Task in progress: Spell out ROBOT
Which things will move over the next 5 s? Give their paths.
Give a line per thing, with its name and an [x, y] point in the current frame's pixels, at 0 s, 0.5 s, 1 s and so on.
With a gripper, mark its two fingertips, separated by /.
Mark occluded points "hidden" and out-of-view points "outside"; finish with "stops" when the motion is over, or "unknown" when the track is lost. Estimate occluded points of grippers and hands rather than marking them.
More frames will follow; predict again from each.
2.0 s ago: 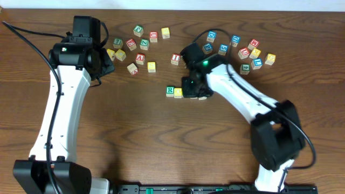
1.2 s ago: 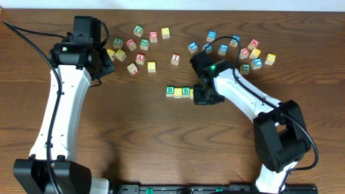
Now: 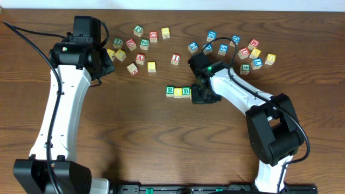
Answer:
robot's left gripper: [91, 72]/[104, 67] [92, 72]/[105, 67] [98, 74]/[111, 69] stops
robot's right gripper: [202, 100]/[202, 100] [203, 86]/[203, 86] [199, 71]/[199, 71] [182, 80]/[182, 80] [183, 83]/[183, 83] [184, 84]/[184, 84] [184, 84]/[184, 84] [174, 71]/[174, 71] [169, 78]/[169, 78] [168, 81]/[168, 81] [168, 82]/[168, 82]

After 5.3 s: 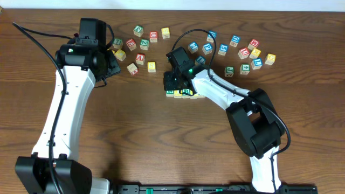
robot's left gripper: [98, 72]/[111, 67] [98, 72]/[111, 67] [98, 72]/[111, 67] [98, 72]/[111, 67] [98, 71]/[111, 66] [98, 70]/[111, 65] [98, 70]/[111, 65] [98, 70]/[111, 65] [98, 70]/[111, 65] [95, 69]/[108, 64] [89, 69]/[103, 64]
robot's right gripper: [168, 83]/[168, 83] [168, 83]/[168, 83] [168, 83]/[168, 83] [171, 79]/[171, 79] [208, 67]/[211, 67] [216, 87]/[217, 87] [208, 93]/[209, 93] [206, 91]/[208, 91] [206, 92]/[207, 92] [209, 70]/[215, 70] [197, 72]/[204, 72]

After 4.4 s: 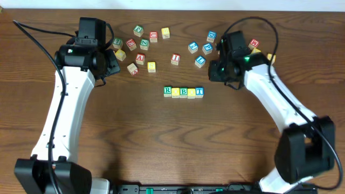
robot's left gripper: [97, 70]/[110, 65] [89, 69]/[103, 64] stops
robot's right gripper: [210, 73]/[216, 73] [197, 72]/[204, 72] [200, 72]/[208, 72] [187, 64]/[195, 64] [158, 62]/[162, 62] [163, 71]/[165, 71] [162, 80]/[162, 80] [164, 80]/[164, 80] [166, 81]/[166, 81] [167, 82]/[167, 82] [166, 84]/[166, 84]

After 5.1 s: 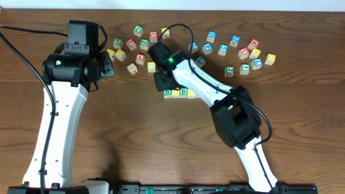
robot's right gripper: [166, 84]/[166, 84] [165, 81]/[165, 81] [159, 85]/[159, 85] [158, 89]/[158, 89] [160, 88]/[160, 88] [160, 88]/[160, 88] [163, 77]/[163, 77] [195, 64]/[195, 64] [196, 78]/[196, 78] [198, 82]/[198, 82] [198, 82]/[198, 82]

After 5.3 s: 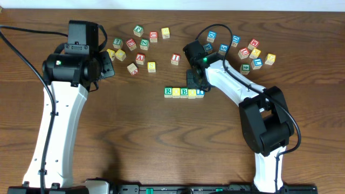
robot's left gripper: [91, 69]/[105, 65] [91, 69]/[105, 65] [91, 69]/[105, 65] [91, 69]/[105, 65] [91, 69]/[105, 65] [91, 69]/[105, 65] [91, 69]/[105, 65] [89, 67]/[107, 63] [82, 69]/[113, 62] stops
robot's right gripper: [198, 83]/[198, 83] [198, 83]/[198, 83] [198, 83]/[198, 83] [198, 84]/[198, 84] [198, 84]/[198, 84] [197, 84]/[197, 84] [197, 84]/[197, 84] [207, 60]/[209, 60] [219, 50]/[250, 51] [233, 55]/[266, 57] [234, 56]/[267, 57]

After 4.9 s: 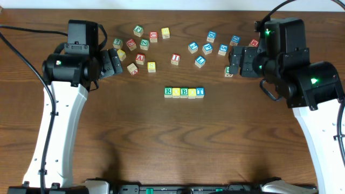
robot's left gripper: [82, 69]/[113, 62] [82, 69]/[113, 62] [82, 69]/[113, 62] [82, 69]/[113, 62] [82, 69]/[113, 62] [82, 69]/[113, 62] [82, 69]/[113, 62] [82, 70]/[113, 62] [56, 72]/[88, 59] [66, 107]/[94, 96] [72, 115]/[101, 107]
robot's right gripper: [233, 56]/[266, 57] [242, 46]/[277, 48] [267, 69]/[301, 74] [257, 101]/[286, 103] [250, 109]/[277, 110] stops

